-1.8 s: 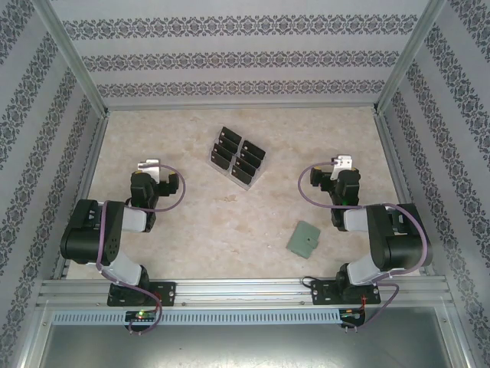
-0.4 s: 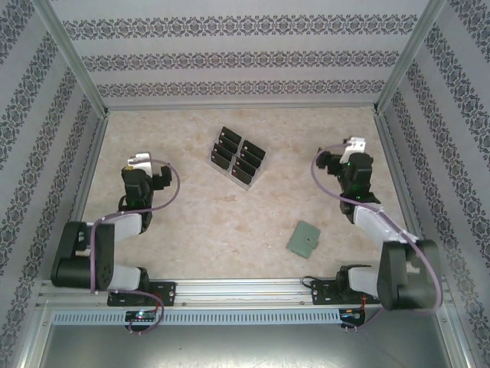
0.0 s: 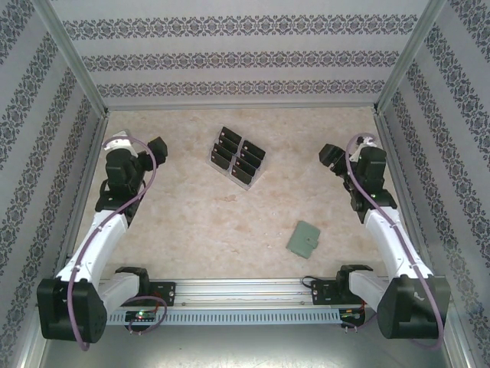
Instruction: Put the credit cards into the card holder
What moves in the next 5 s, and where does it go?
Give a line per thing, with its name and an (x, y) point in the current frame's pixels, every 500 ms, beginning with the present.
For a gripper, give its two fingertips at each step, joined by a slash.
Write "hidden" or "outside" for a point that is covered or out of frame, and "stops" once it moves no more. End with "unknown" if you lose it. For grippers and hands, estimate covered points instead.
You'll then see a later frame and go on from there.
green card holder wallet: (304, 239) (304, 239) (294, 239) (278, 238) (263, 236) (263, 236) (264, 235) (266, 233) (256, 230) (246, 227) (250, 227)
robot's left gripper: (132, 150)/(157, 140) (187, 187)/(211, 181) (193, 195)/(219, 191) (193, 195)/(219, 190) (192, 200)/(217, 194) (190, 204)/(215, 195) (191, 204)/(215, 195) (191, 204)/(215, 195) (191, 204)/(215, 195) (197, 213)/(222, 205) (211, 221)/(236, 216)
robot's right gripper: (325, 148)/(342, 158) (305, 214)/(323, 224) (300, 229)/(317, 240) (272, 222)/(286, 230) (242, 209)/(257, 210) (258, 234)/(267, 230) (263, 234)/(271, 229) (267, 231)/(268, 230) (256, 229)/(256, 229) (250, 224)/(251, 224) (248, 224)/(249, 224)

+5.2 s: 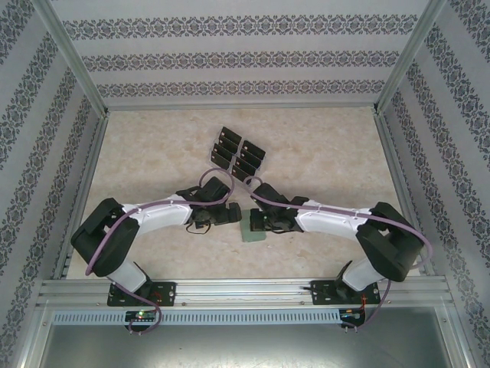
green card holder wallet: (253, 225) (266, 221) (259, 221) (259, 221) (259, 221) (259, 221) (259, 221) (257, 220) (250, 214) (243, 203) (241, 196)
robot's left gripper: (211, 221)/(236, 217) (211, 221)/(237, 217) (221, 213)/(247, 212) (223, 215)/(249, 215) (223, 215)/(249, 214) (222, 216)/(248, 215) (215, 216)/(241, 213) (211, 207)/(237, 201) (214, 208)/(237, 201) (222, 203)/(240, 193) (233, 184)/(238, 175)
robot's right gripper: (254, 222)/(254, 222) (266, 218)/(267, 218) (259, 217)/(260, 217) (267, 217)/(267, 217) (267, 219)/(278, 220) (259, 220)/(270, 220) (264, 220)/(278, 222) (261, 223)/(269, 225) (258, 219)/(259, 220) (252, 206)/(253, 206) (249, 199)/(249, 199)

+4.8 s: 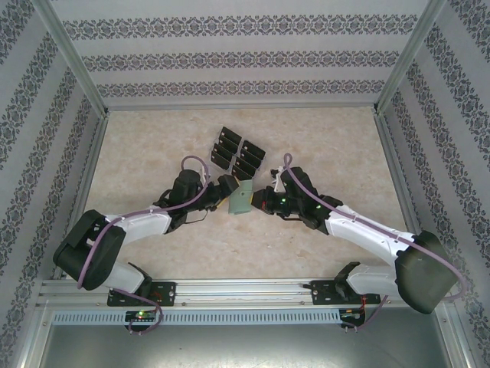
green card holder wallet: (241, 197) (242, 195) (242, 192) (239, 193) (237, 193) (235, 194) (234, 194) (232, 199) (229, 217) (228, 222) (219, 224)
robot's left gripper: (227, 195)/(239, 183) (233, 182)/(238, 174) (236, 181)/(238, 177) (237, 178)/(237, 178) (233, 176)/(234, 176) (232, 177)/(233, 177) (231, 178)/(231, 178) (228, 181)/(228, 181) (215, 211)/(221, 207) (206, 210)/(221, 203) (201, 214)/(218, 207)
robot's right gripper: (250, 201)/(250, 201) (249, 198)/(249, 198) (249, 198)/(249, 198) (249, 191)/(257, 195) (235, 187)/(247, 187) (232, 193)/(242, 192) (240, 191)/(240, 191) (255, 196)/(256, 196) (242, 209)/(243, 209) (238, 212)/(239, 212) (226, 204)/(226, 204)

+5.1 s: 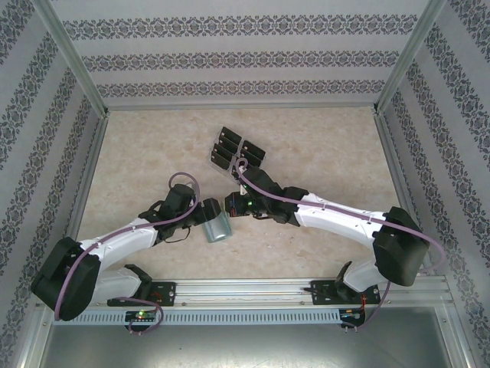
green card holder wallet: (217, 225) (230, 222) (227, 223) (227, 223) (228, 223) (232, 222) (237, 221) stops
robot's left gripper: (200, 214)/(217, 208) (196, 216)/(215, 209) (192, 220)/(213, 214) (195, 217)/(215, 210) (211, 210)/(227, 203) (235, 206)/(249, 198) (223, 195)/(243, 191) (224, 208)/(247, 208) (222, 210)/(243, 211) (204, 214)/(226, 215) (212, 224)/(236, 234)
robot's right gripper: (226, 205)/(226, 205) (253, 215)/(253, 215) (256, 218)/(256, 219) stops

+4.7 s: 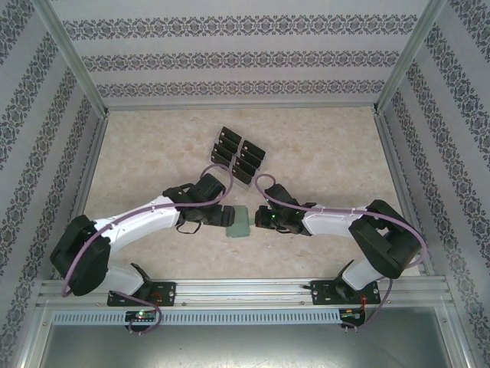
green card holder wallet: (237, 221) (237, 219) (237, 218) (237, 216) (228, 212) (235, 212) (242, 213) (244, 213) (244, 213) (242, 213) (240, 212)
robot's left gripper: (205, 215)/(229, 218) (213, 225)/(236, 238) (209, 220)/(233, 234) (195, 214)/(222, 222) (180, 218)/(207, 219) (181, 218)/(209, 218) (201, 201)/(229, 202) (201, 207)/(227, 209) (195, 215)/(221, 216) (194, 220)/(220, 220) (189, 220)/(216, 216)
robot's right gripper: (258, 219)/(258, 219) (258, 219)/(258, 219) (258, 219)/(258, 219) (258, 218)/(259, 218) (258, 218)/(259, 218) (268, 214)/(269, 214) (270, 206)/(278, 207) (255, 212)/(263, 213) (253, 213)/(260, 215) (242, 212)/(251, 213) (235, 211)/(244, 212)

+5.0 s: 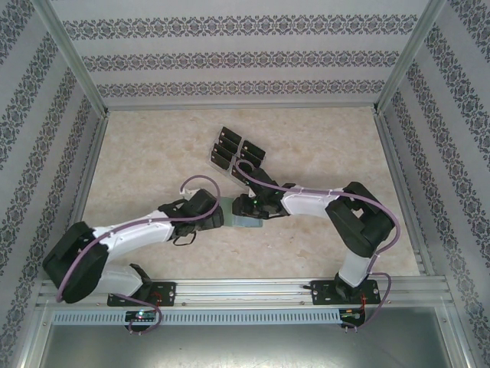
robot's left gripper: (190, 220)/(216, 216) (183, 222)/(209, 215) (173, 217)/(199, 207) (158, 217)/(184, 205) (170, 209)/(198, 203) (183, 204)/(209, 197) (181, 201)/(207, 193) stops
robot's right gripper: (235, 211)/(244, 212) (226, 209)/(235, 210) (215, 210)/(224, 211) (189, 194)/(198, 195) (229, 185)/(239, 186) (244, 164)/(251, 164) (237, 170)/(242, 168) (240, 170)/(245, 167) (241, 172)/(243, 170) stops

